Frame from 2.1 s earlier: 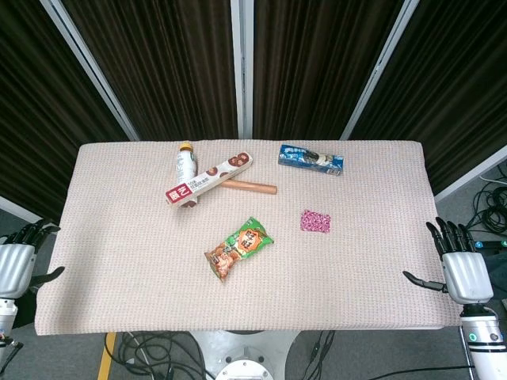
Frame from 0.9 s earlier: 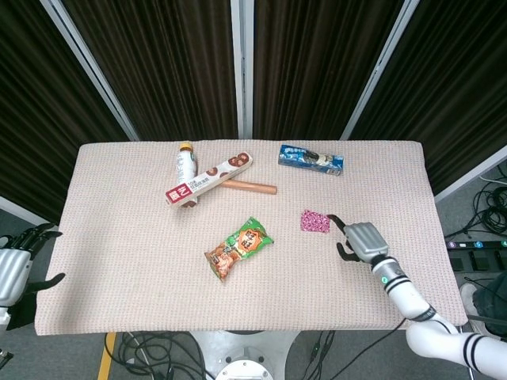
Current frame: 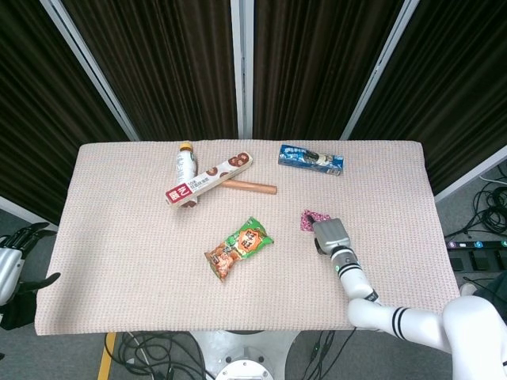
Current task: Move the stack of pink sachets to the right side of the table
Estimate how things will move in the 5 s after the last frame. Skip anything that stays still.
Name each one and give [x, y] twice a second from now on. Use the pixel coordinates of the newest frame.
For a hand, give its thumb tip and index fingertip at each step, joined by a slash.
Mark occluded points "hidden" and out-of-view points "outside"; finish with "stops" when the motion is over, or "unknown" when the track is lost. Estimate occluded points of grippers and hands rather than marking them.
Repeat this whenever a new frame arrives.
pink patterned sachet: [315, 222] [315, 222] [319, 225] [332, 228] [348, 234] [362, 238] [365, 241] stops
pink patterned sachet: [315, 222] [315, 222] [318, 223] [327, 226] [334, 228] [335, 228] [335, 228] [335, 228] [333, 229] [329, 237] [329, 244]
right robot hand: [315, 240]/[308, 217] [314, 240]/[308, 218] [321, 243]/[313, 221] [334, 246]/[327, 224] [348, 249]/[340, 228] [360, 253]/[353, 231] [362, 252]/[355, 232] [353, 243]/[346, 223] [346, 244]/[338, 226] [343, 253]/[333, 234] [343, 260]/[333, 240]

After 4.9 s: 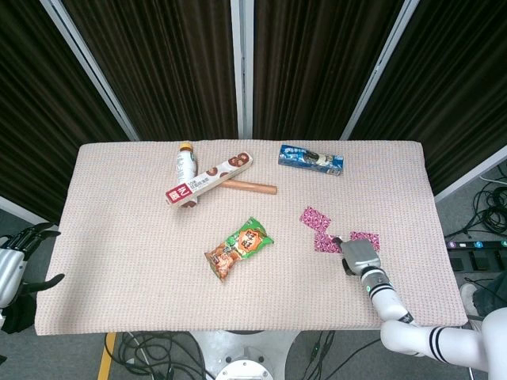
left robot hand: [63, 275]/[60, 234] [63, 276]/[59, 234] [58, 274]/[54, 233] [50, 271]/[44, 229] [47, 271]/[40, 228] [47, 271]/[40, 228] [46, 270]/[38, 227] [44, 268]/[36, 226] [46, 268]/[40, 226] stops
right robot hand: [343, 260]/[333, 240] [345, 260]/[337, 241] [318, 238]/[333, 211] [309, 225]/[328, 202] [309, 226]/[329, 204] [310, 227]/[330, 206] [307, 229]/[325, 207] [308, 230]/[322, 207] [311, 231]/[324, 208] [317, 231]/[326, 208] [321, 232]/[325, 210]

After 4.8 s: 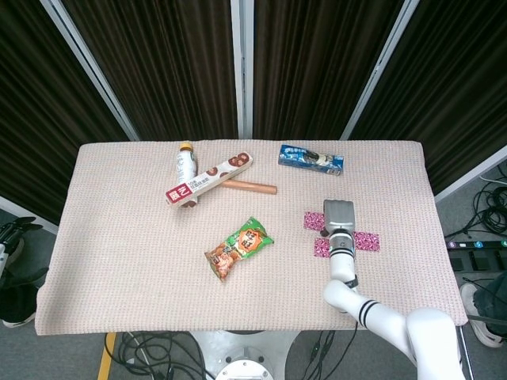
pink patterned sachet: [318, 222] [319, 221] [332, 222] [365, 236] [373, 241] [372, 241] stops
left robot hand: [48, 268]/[43, 226] [49, 269]/[44, 227] [54, 269]/[49, 227] [65, 272]/[62, 232] [66, 274]/[64, 233] [64, 274]/[62, 233] [63, 272]/[61, 231] [62, 272]/[59, 231] [61, 272]/[58, 231] [59, 271]/[55, 230] [57, 271]/[52, 229]
right robot hand: [321, 232]/[325, 210] [322, 231]/[326, 210] [337, 232]/[339, 211] [369, 246]/[372, 225] [377, 252]/[380, 232] [375, 252]/[378, 232] [372, 253]/[375, 233] [372, 253]/[374, 232] [368, 252]/[370, 231] [353, 252]/[356, 230] [334, 255]/[338, 233]

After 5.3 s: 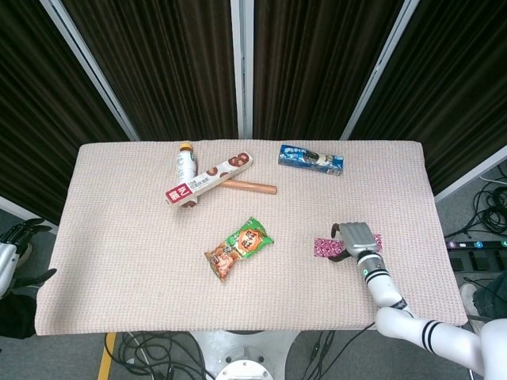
pink patterned sachet: [329, 249] [329, 249] [329, 249] [329, 249] [335, 245] [354, 239] [372, 241] [369, 241] stops
right robot hand: [329, 258]/[333, 237] [326, 260]/[331, 236] [326, 259]/[332, 237] [328, 260]/[332, 238] [335, 256]/[338, 235] [354, 250]/[359, 229] [370, 251]/[376, 231] [369, 251]/[374, 231] [367, 250]/[371, 230] stops

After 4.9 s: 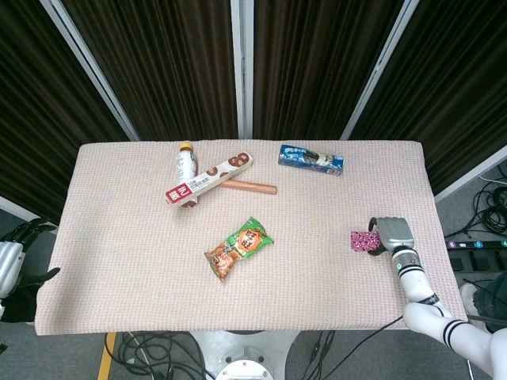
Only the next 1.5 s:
right robot hand: [368, 252]/[370, 230] [364, 250]/[367, 225] [353, 245]/[361, 217] [384, 228]/[405, 189]

